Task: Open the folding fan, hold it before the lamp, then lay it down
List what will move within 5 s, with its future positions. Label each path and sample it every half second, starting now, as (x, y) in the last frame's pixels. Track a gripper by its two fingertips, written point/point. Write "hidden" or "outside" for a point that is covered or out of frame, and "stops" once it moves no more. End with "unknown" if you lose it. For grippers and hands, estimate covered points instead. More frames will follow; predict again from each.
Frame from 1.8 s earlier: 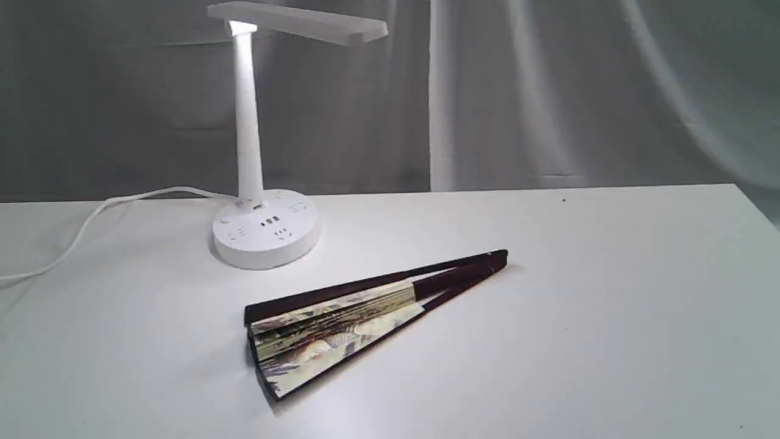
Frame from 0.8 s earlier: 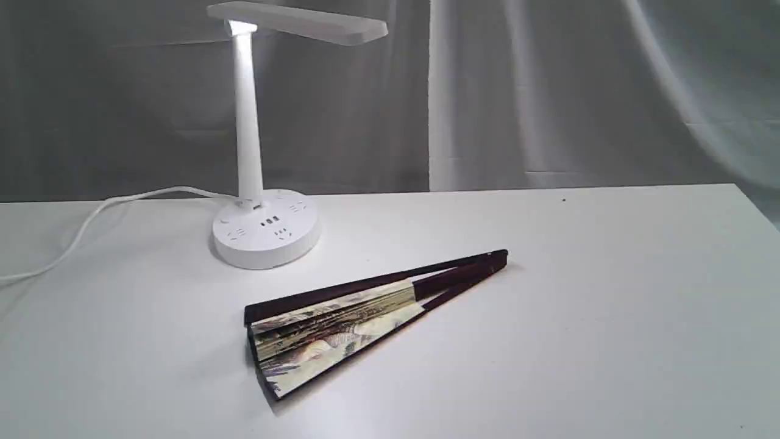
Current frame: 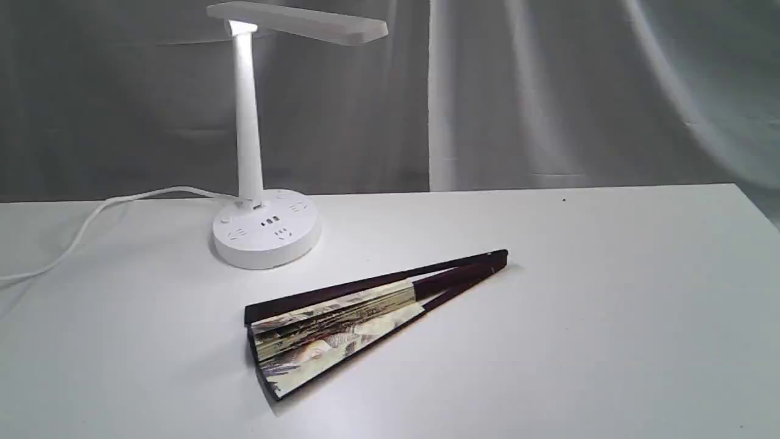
robot's left gripper: outside outside outside (38, 392)/(39, 392) (122, 394)/(122, 394) (222, 354)/(222, 354) (276, 327)/(279, 327) (273, 288)/(317, 295) (294, 295)/(335, 305) (318, 295)/(356, 311) (322, 304)/(354, 327)
robot's right gripper: outside outside outside outside (741, 323)/(773, 327) (671, 301)/(698, 305) (630, 283)/(654, 284) (627, 277)/(650, 279) (626, 288)/(649, 290) (631, 293)/(655, 294) (630, 299)/(654, 300)

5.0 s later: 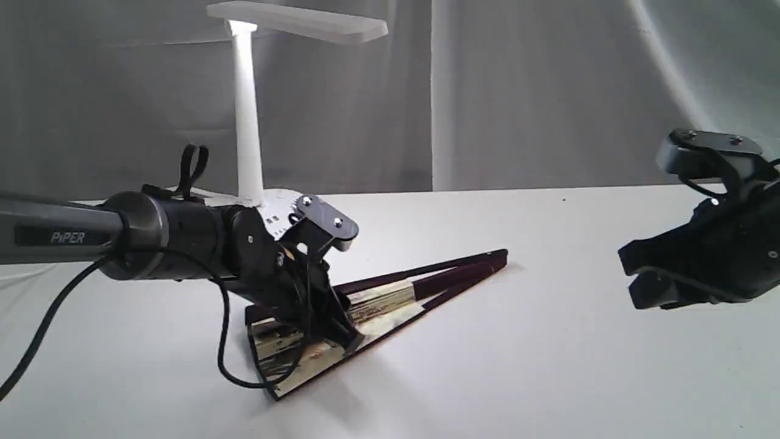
painted folding fan: (361, 320) (377, 348) (407, 380) (423, 383) (427, 374) (427, 374) (427, 374) (427, 374) (427, 374) (421, 363) (408, 355)
robot's left gripper: (322, 304)/(354, 327) (341, 331)/(346, 352) (373, 359)/(361, 405) (385, 312)/(387, 368) (369, 285)/(403, 318) (324, 353)/(371, 368) (322, 361)/(367, 370) (325, 354)/(369, 362) (326, 361)/(369, 371) (335, 329)/(377, 337) (340, 329)/(383, 335)
robot's right gripper: (630, 299)/(654, 300) (638, 309)/(662, 308) (639, 331)/(661, 327) (613, 321)/(635, 321) (576, 334)/(613, 343) (537, 338)/(568, 351) (507, 354)/(532, 370) (472, 355)/(499, 368) (458, 340)/(485, 355) (463, 349)/(491, 362) (433, 363)/(458, 381)

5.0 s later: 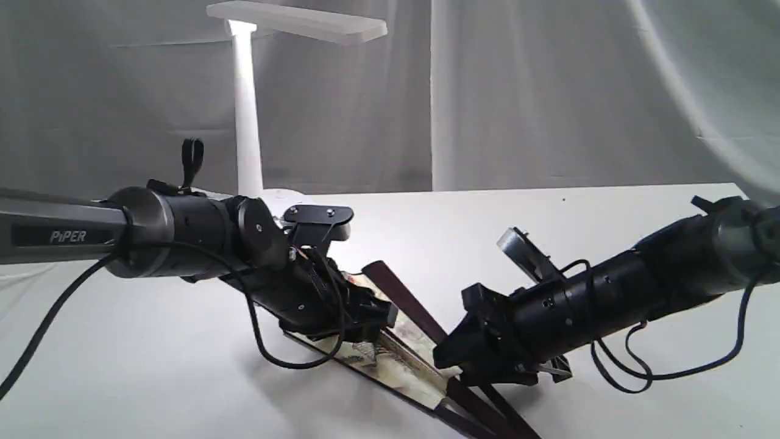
painted folding fan: (408, 355) (407, 355) (405, 356) (403, 355) (401, 351) (399, 347) (396, 345) (400, 338) (417, 319) (449, 285) (463, 266)
robot's left gripper: (340, 329)/(383, 335) (353, 336)/(395, 343) (349, 328)/(391, 338) (320, 334)/(362, 346) (323, 342)/(364, 353) (335, 343)/(375, 355) (335, 343)/(375, 355) (333, 343)/(374, 356) (332, 296)/(374, 303) (299, 367)/(299, 367) (291, 304)/(291, 304)
robot's right gripper: (433, 363)/(458, 381) (427, 334)/(452, 353) (434, 319)/(461, 337) (429, 353)/(456, 368) (414, 373)/(440, 393) (410, 330)/(434, 348) (401, 323)/(425, 338) (410, 330)/(416, 334) (435, 296)/(438, 298) (457, 266)/(460, 269) (474, 246)/(477, 250)

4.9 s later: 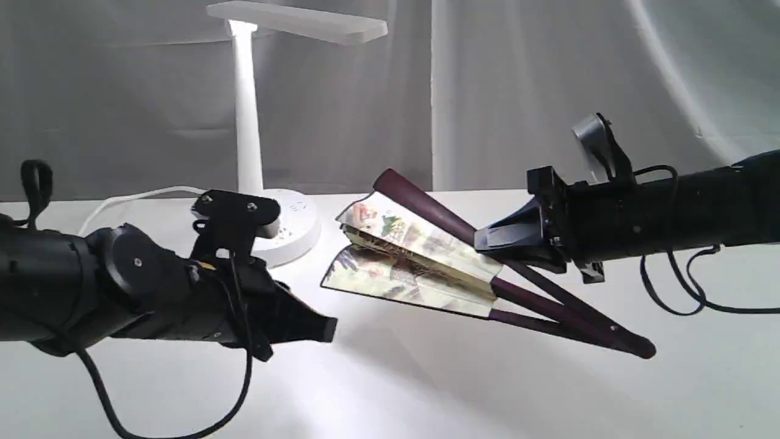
painted folding fan: (463, 266) (462, 265) (461, 263) (458, 258) (451, 249) (448, 245) (449, 247) (459, 258) (481, 280) (494, 298) (494, 299)
robot's left gripper: (307, 324)/(307, 324) (292, 319)/(292, 319) (348, 304)/(348, 304) (341, 279)/(341, 279) (323, 302)/(331, 268) (355, 297)/(348, 247) (355, 277)/(346, 235) (343, 252)/(342, 249) (364, 263)/(363, 261) (399, 261)/(399, 259) (382, 251)/(382, 249)
robot's right gripper: (474, 247)/(476, 250) (475, 246)/(478, 249) (473, 243)/(476, 246) (472, 240)/(474, 244) (466, 230)/(469, 234) (464, 223)/(466, 228) (464, 224)/(466, 228) (464, 228)/(466, 232) (460, 224)/(471, 248) (457, 236)/(470, 268) (459, 226)/(467, 251)

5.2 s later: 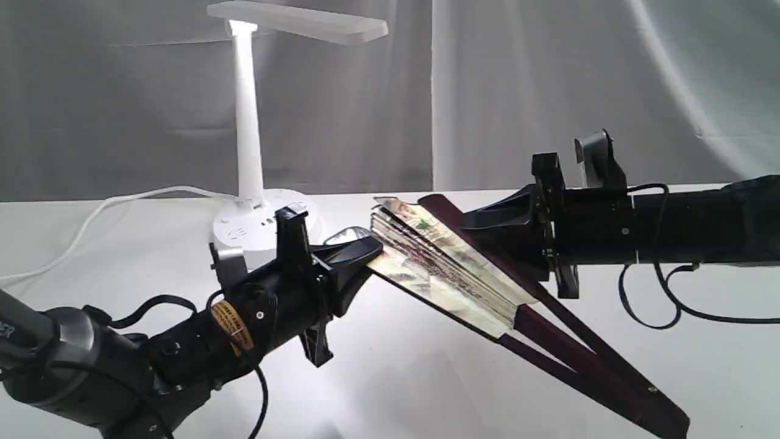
painted folding fan: (494, 300) (489, 289) (488, 276) (500, 252) (512, 228) (510, 214) (504, 205) (490, 205) (484, 200) (481, 182) (469, 165)
robot's left gripper: (382, 251)/(382, 249) (381, 250)/(380, 248) (368, 232)/(368, 231) (342, 219)/(341, 217) (347, 219)/(347, 217) (337, 255)/(336, 253) (296, 264)/(295, 262) (278, 271)/(278, 269) (272, 274)/(271, 272) (265, 250)/(264, 248) (231, 218)/(230, 216)
robot's right gripper: (459, 226)/(467, 251) (462, 234)/(464, 238) (464, 205)/(465, 210) (498, 193)/(499, 198) (578, 172)/(578, 178) (668, 163)/(667, 169) (700, 162)/(699, 167) (701, 164)/(700, 169) (701, 164)/(700, 169) (701, 159)/(700, 165) (709, 124)/(707, 130)

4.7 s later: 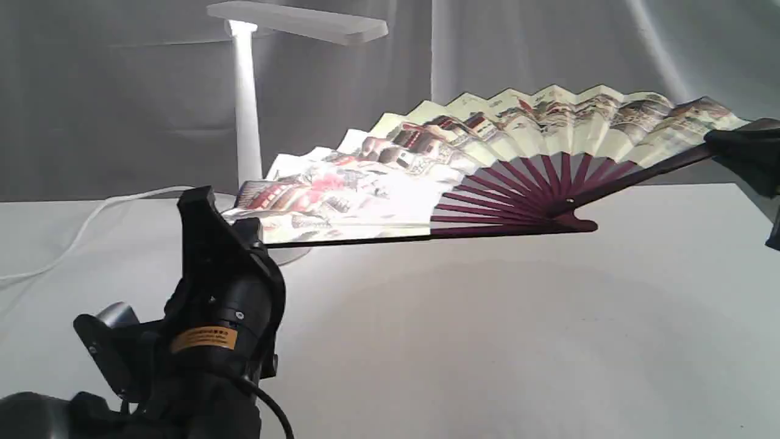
painted folding fan: (481, 172) (461, 160) (390, 171) (338, 160) (329, 143) (329, 143) (329, 144) (329, 144) (329, 144) (329, 144) (345, 168)
robot's left gripper: (252, 237)/(251, 234) (220, 224)/(219, 222) (141, 239)/(140, 237) (47, 220)/(46, 218) (21, 199)/(19, 197) (21, 199)/(19, 197) (20, 199)/(19, 197) (20, 199)/(19, 197) (20, 199)/(19, 197) (21, 199)/(20, 196) (54, 221)/(53, 218)
robot's right gripper: (706, 143)/(704, 149) (700, 122)/(699, 128) (625, 129)/(624, 135) (576, 132)/(576, 138) (577, 112)/(577, 118) (577, 112)/(577, 119) (578, 113)/(577, 119) (577, 114)/(577, 120) (577, 114)/(577, 120) (577, 114)/(577, 120) (580, 126)/(580, 132)

